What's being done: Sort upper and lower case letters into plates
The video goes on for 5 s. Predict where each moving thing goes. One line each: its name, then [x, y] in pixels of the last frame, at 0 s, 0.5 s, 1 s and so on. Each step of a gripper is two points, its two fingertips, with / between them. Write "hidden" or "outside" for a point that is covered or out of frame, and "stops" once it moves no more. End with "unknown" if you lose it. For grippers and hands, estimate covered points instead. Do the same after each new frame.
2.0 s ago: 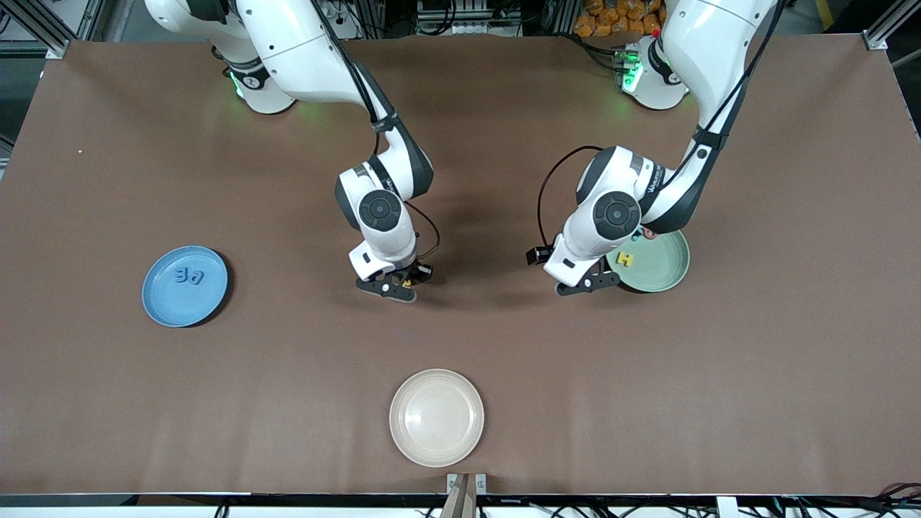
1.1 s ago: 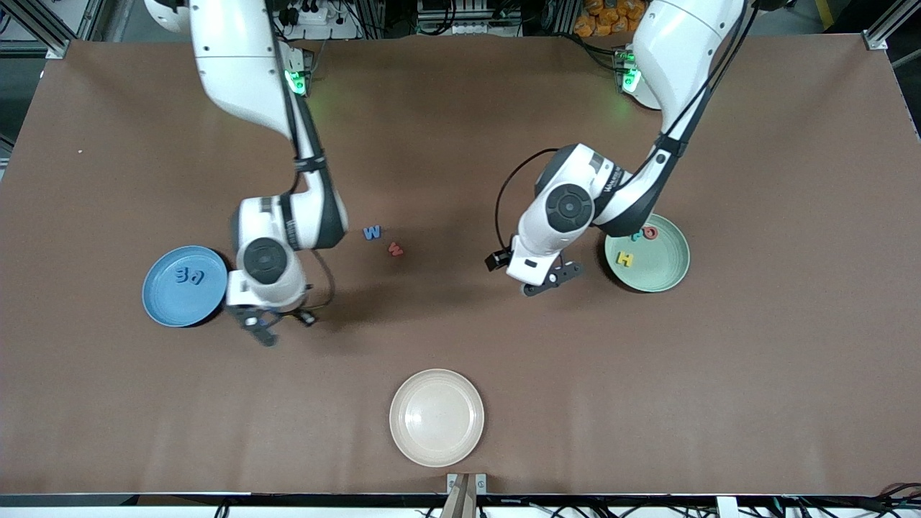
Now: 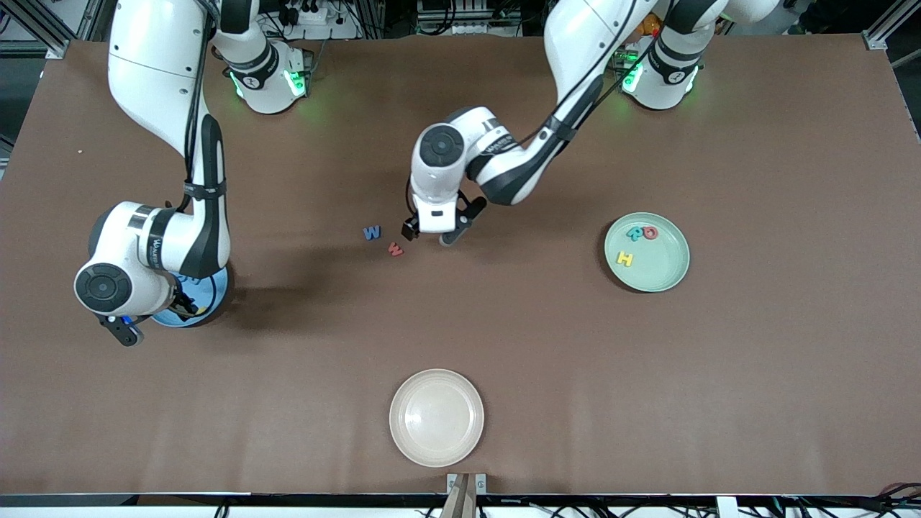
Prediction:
robot's left gripper: [414, 234]/[438, 208] [388, 240]/[414, 215] [366, 231]/[402, 220] [348, 220]/[385, 233] [337, 222]/[367, 247] [348, 215]/[370, 241] [354, 213]/[375, 239] [354, 214]/[376, 239] [357, 219]/[378, 244] [358, 226]/[372, 243] [360, 231]/[369, 240]
robot's right gripper: [172, 282]/[189, 301] [176, 280]/[201, 309] [175, 284]/[198, 313] [164, 285]/[186, 314] [139, 288]/[161, 317] [130, 288]/[153, 315] [129, 287]/[151, 314] [129, 288]/[152, 315] [121, 296]/[144, 323] stops

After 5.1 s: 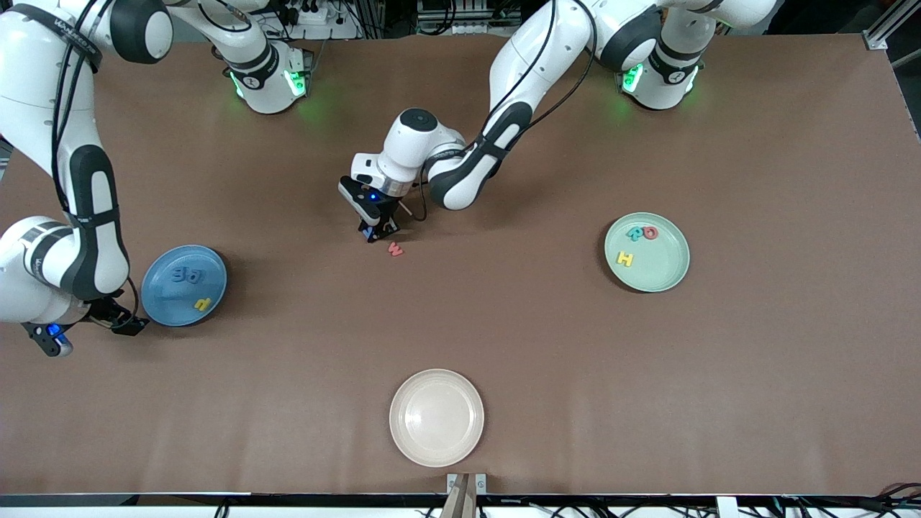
robot's left gripper: [360, 231]/[369, 240] [355, 231]/[364, 240] [377, 238]/[387, 247] [450, 247]/[459, 257] [522, 226]/[531, 236] [579, 203]/[587, 216] [621, 205]/[628, 218] [646, 228]/[652, 241] [639, 235]/[645, 248] [645, 238]/[651, 251] [651, 241]/[657, 253]
robot's right gripper: [122, 295]/[145, 322] [125, 296]/[149, 323] [140, 299]/[166, 325] [186, 307]/[213, 333] [215, 309]/[243, 333] [278, 297]/[305, 324] [321, 295]/[357, 307] [362, 277]/[400, 272] [371, 259]/[405, 243] [377, 257]/[408, 238] [381, 257]/[410, 237]

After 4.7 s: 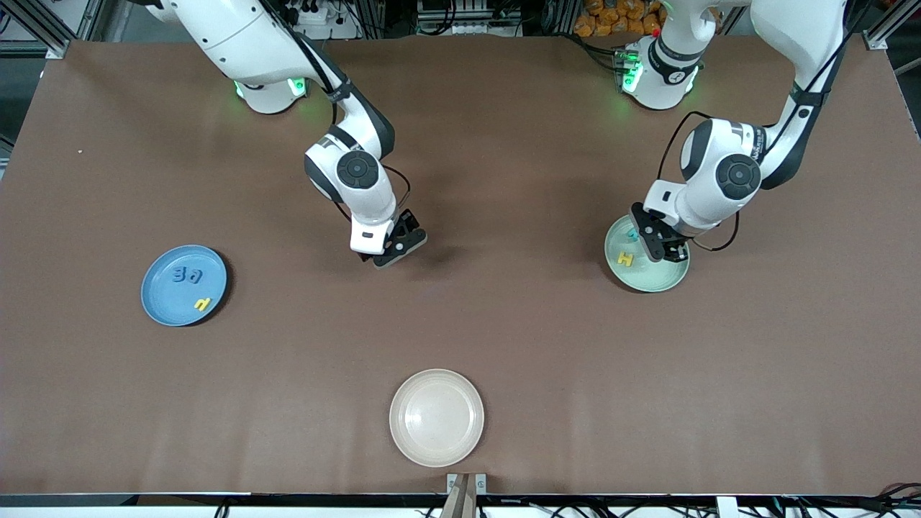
robot's left gripper: [650, 240]/[656, 252] [650, 239]/[658, 255] [650, 230]/[666, 263] [643, 243]/[670, 272] [654, 253]/[693, 273] [676, 256]/[720, 266] [715, 248]/[762, 251] [761, 217]/[814, 220] [765, 200]/[820, 203] [747, 175]/[805, 177] [753, 171]/[814, 174]
robot's right gripper: [377, 257]/[408, 238] [381, 257]/[411, 237] [389, 255]/[405, 244] [376, 258]/[384, 252] [300, 282]/[311, 278] [191, 289]/[204, 289] [158, 282]/[188, 285] [139, 263]/[184, 268] [119, 257]/[166, 263] [63, 241]/[124, 238] [57, 222]/[118, 216]

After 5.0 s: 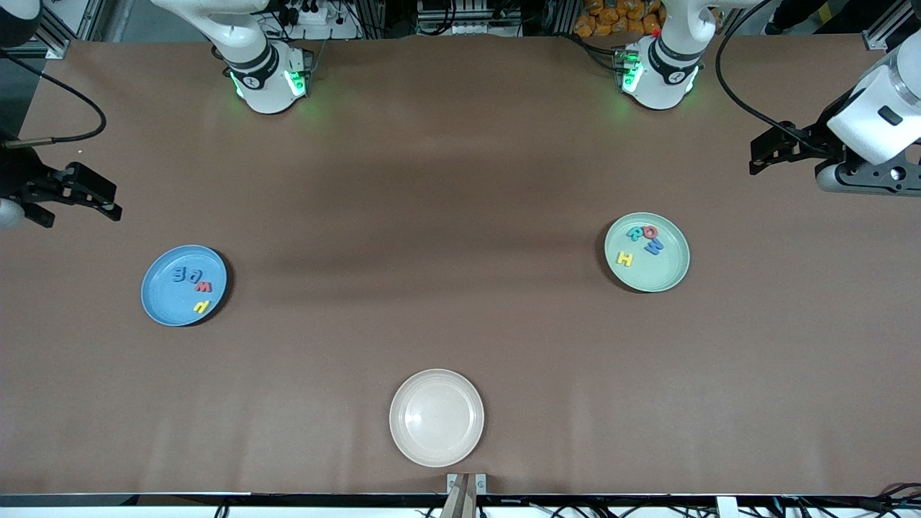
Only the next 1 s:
robot's left gripper: [753, 171]/[814, 174] [757, 173]/[818, 176] [764, 204]/[827, 207]

